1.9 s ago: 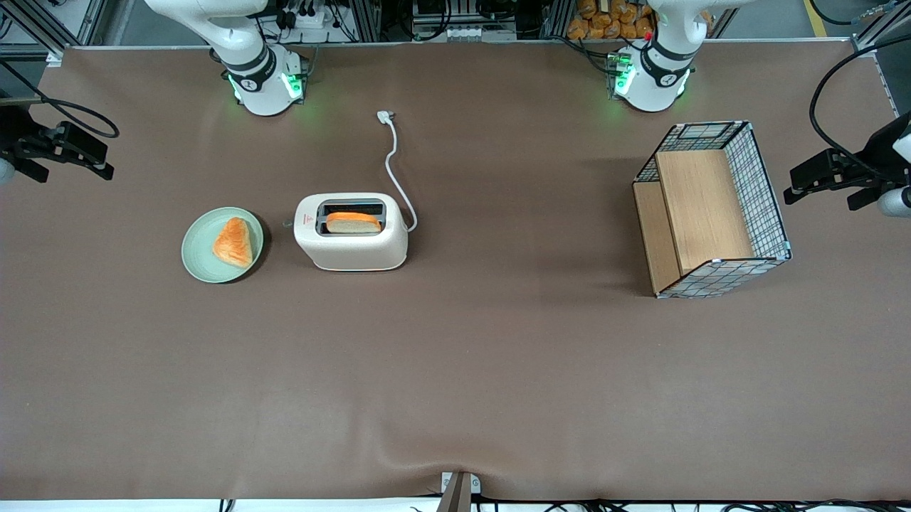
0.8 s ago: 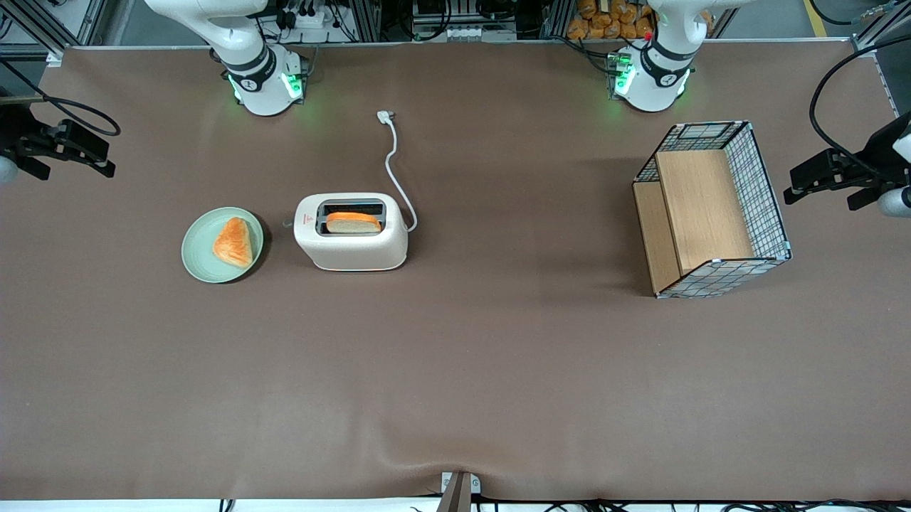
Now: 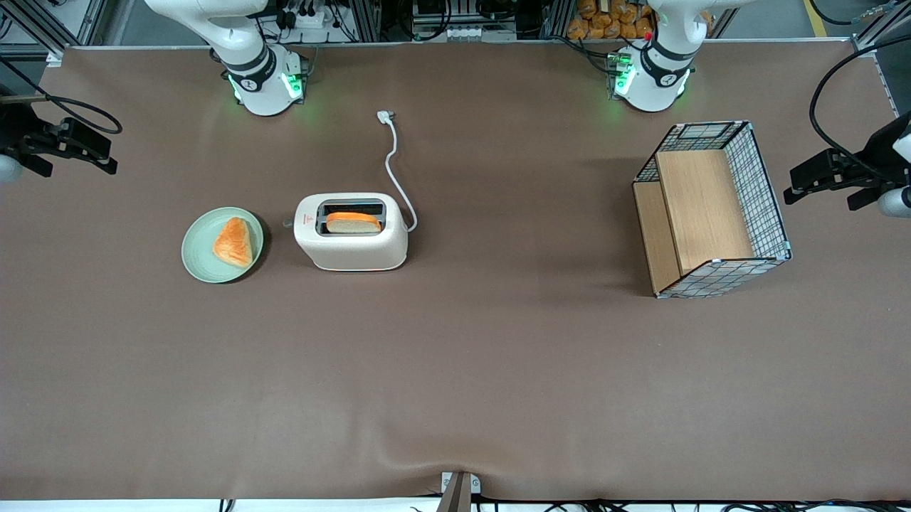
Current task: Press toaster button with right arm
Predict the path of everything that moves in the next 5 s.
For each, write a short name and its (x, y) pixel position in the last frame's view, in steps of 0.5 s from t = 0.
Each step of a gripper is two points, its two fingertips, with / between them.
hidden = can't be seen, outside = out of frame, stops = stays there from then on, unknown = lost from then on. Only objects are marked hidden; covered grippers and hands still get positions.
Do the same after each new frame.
left gripper: (115, 174)/(118, 165) (119, 174)/(122, 165) (125, 175)/(127, 166) (144, 184)/(145, 175) (163, 192)/(165, 184) (187, 201)/(189, 192) (225, 208)/(226, 200) (254, 218)/(256, 212) (269, 223)/(271, 218) (278, 224)/(280, 219) (287, 225)/(289, 220)

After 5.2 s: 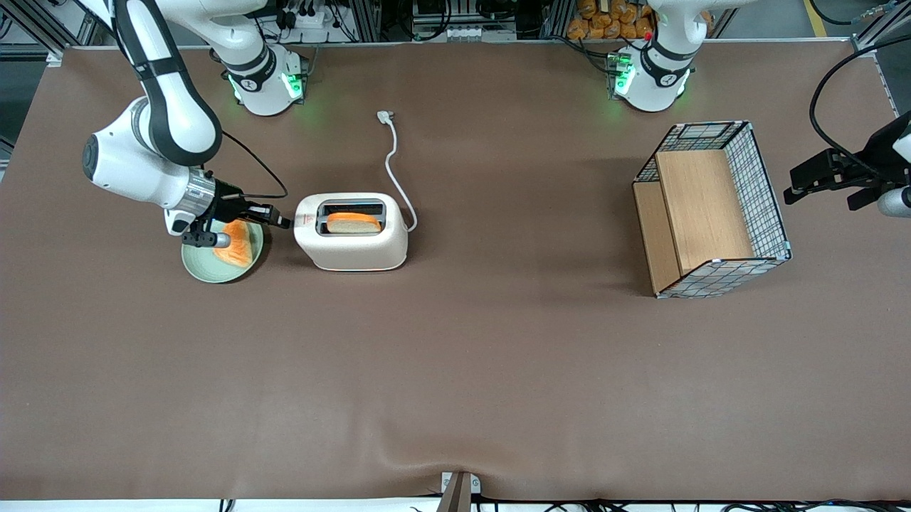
left gripper: (290, 226)/(292, 220) (294, 228)/(295, 223) (295, 230)/(296, 224) (295, 230)/(296, 225) (289, 229)/(290, 224) (277, 228)/(279, 222) (266, 226)/(268, 220) (238, 216)/(239, 210) (197, 199)/(199, 191) (166, 182)/(169, 174) (139, 171)/(142, 162)

